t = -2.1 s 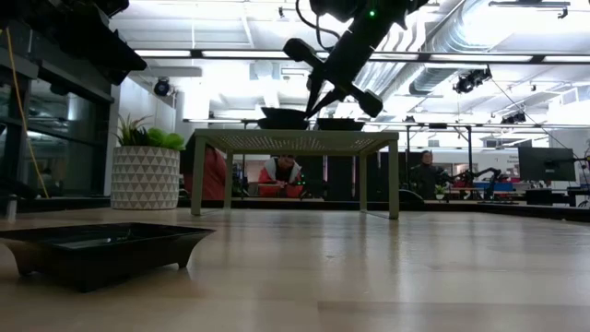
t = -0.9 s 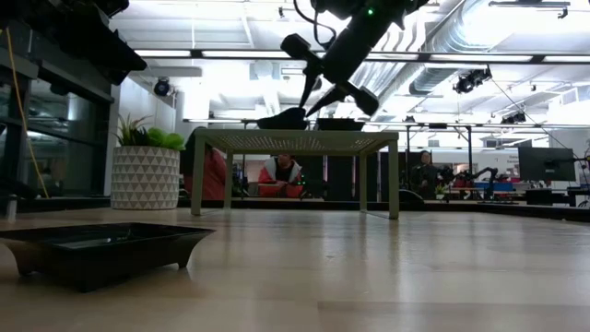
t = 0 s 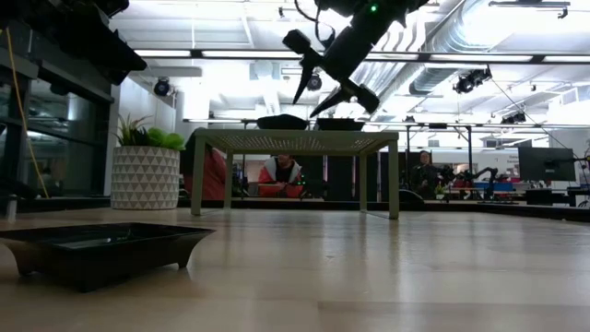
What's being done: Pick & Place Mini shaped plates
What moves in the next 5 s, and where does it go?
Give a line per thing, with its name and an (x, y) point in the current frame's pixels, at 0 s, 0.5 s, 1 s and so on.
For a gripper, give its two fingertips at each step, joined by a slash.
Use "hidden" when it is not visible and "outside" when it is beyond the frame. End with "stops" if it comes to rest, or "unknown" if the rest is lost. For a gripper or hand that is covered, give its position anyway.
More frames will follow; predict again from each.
robot's right gripper: (294, 104)/(309, 116) (299, 62)/(312, 75) (289, 21)/(302, 41) (275, 24)/(291, 53) (252, 81)/(269, 117) (202, 122)/(223, 161) (189, 166)/(217, 194) (175, 200)/(207, 217) (157, 232)/(193, 243) (158, 234)/(184, 242) (165, 236)/(178, 240)

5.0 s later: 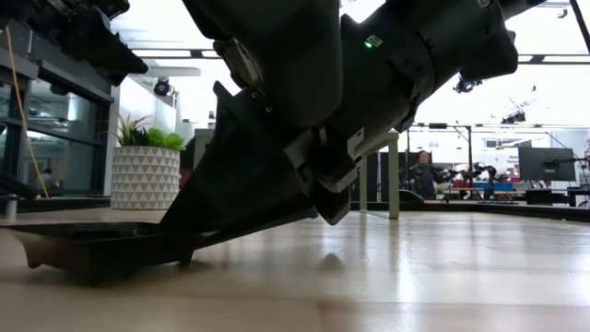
black square mini plate: (107, 249) (124, 191) (142, 131) (173, 79) (294, 81) (327, 88) (332, 101) (333, 108) (331, 111) (331, 115) (335, 122)
robot's right gripper: (165, 236)/(178, 240) (168, 236)/(171, 237) (161, 170)/(162, 170) (212, 71)/(212, 71) (317, 78)/(317, 78) (341, 83)/(341, 83) (349, 92)/(350, 92) (347, 103)/(347, 103) (344, 105)/(345, 106) (344, 107)/(345, 108) (341, 109)/(349, 111)

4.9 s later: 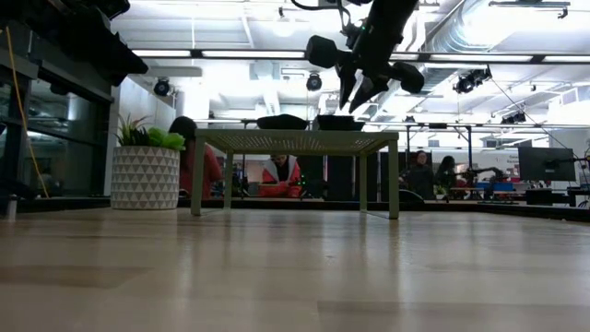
robot's left gripper: (146, 69)/(142, 64) (146, 69)/(142, 64) (144, 76)/(142, 71) (94, 147)/(92, 142) (10, 168)/(9, 164) outside outside outside outside outside outside
robot's right gripper: (342, 109)/(349, 111) (340, 107)/(350, 109) (356, 74)/(365, 77) (395, 69)/(403, 70) (410, 97)/(417, 100) (403, 74)/(409, 79) (402, 70)/(407, 76) stops

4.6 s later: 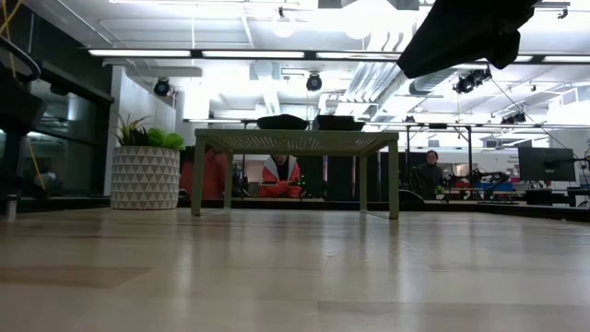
black square mini plate: hidden hidden (28, 173) (81, 134) (148, 85) (179, 64) (188, 61) stops
robot's left gripper: outside outside (15, 167)/(15, 167) (83, 138)/(83, 138) (146, 74)/(146, 74) (169, 52)/(169, 52) (173, 46)/(173, 46) stops
robot's right gripper: (399, 67)/(405, 74) (399, 67)/(405, 74) (394, 60)/(400, 68) (349, 69)/(359, 80) (297, 60)/(310, 72) (257, 59)/(273, 64) (222, 62)/(239, 67) (205, 62)/(227, 70) (207, 63)/(224, 69) stops

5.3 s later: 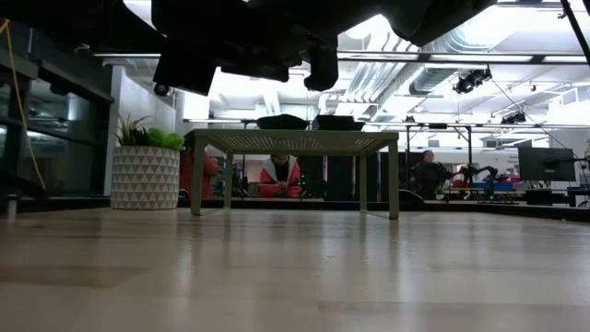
black square mini plate: (188, 62) (188, 62) (187, 63) (185, 64) (185, 64) (185, 64) (185, 64) (196, 65) (237, 42) (299, 29) (347, 18)
robot's left gripper: (173, 46)/(173, 46) (173, 46)/(173, 46) (172, 46)/(172, 46) (173, 50)/(173, 50) (173, 51)/(174, 51) (172, 53)/(177, 53) (171, 51)/(177, 52) (162, 33)/(169, 33) (143, 35)/(146, 31) (131, 70)/(136, 65) (128, 82)/(134, 76)
robot's right gripper: (209, 61)/(224, 67) (210, 61)/(224, 66) (215, 62)/(216, 62) (214, 62)/(214, 62) (214, 61)/(214, 61) (212, 61)/(212, 61) (213, 61)/(213, 61) (220, 63)/(220, 63) (258, 36)/(259, 36) (322, 30)/(322, 30) (361, 13)/(361, 13)

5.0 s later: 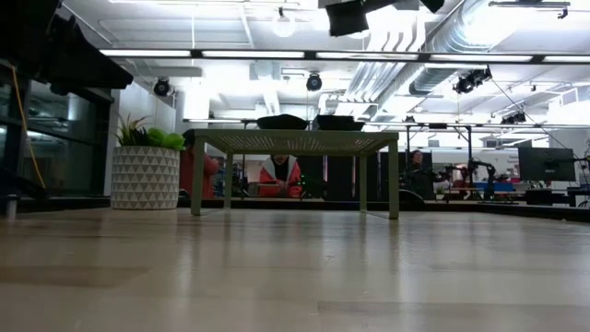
black square mini plate: (347, 18) (365, 53) (346, 84) (339, 95) (333, 107) (325, 107) (327, 110) (327, 112) (331, 120) stops
robot's left gripper: (128, 82)/(134, 76) (129, 83)/(134, 76) (127, 87)/(133, 80) (125, 93)/(130, 87) (124, 95)/(129, 89) (124, 95)/(129, 89) (124, 95)/(129, 89) (124, 95)/(129, 89) (124, 96)/(129, 89) (124, 96)/(129, 89) (117, 109)/(120, 103)
robot's right gripper: (361, 13)/(361, 13) (377, 47)/(377, 47) (358, 79)/(358, 79) (343, 89)/(343, 89) (342, 102)/(342, 102) (335, 101)/(335, 101) (340, 107)/(340, 107) (340, 108)/(340, 108) (345, 111)/(346, 112) (340, 100)/(346, 105) (351, 74)/(357, 80)

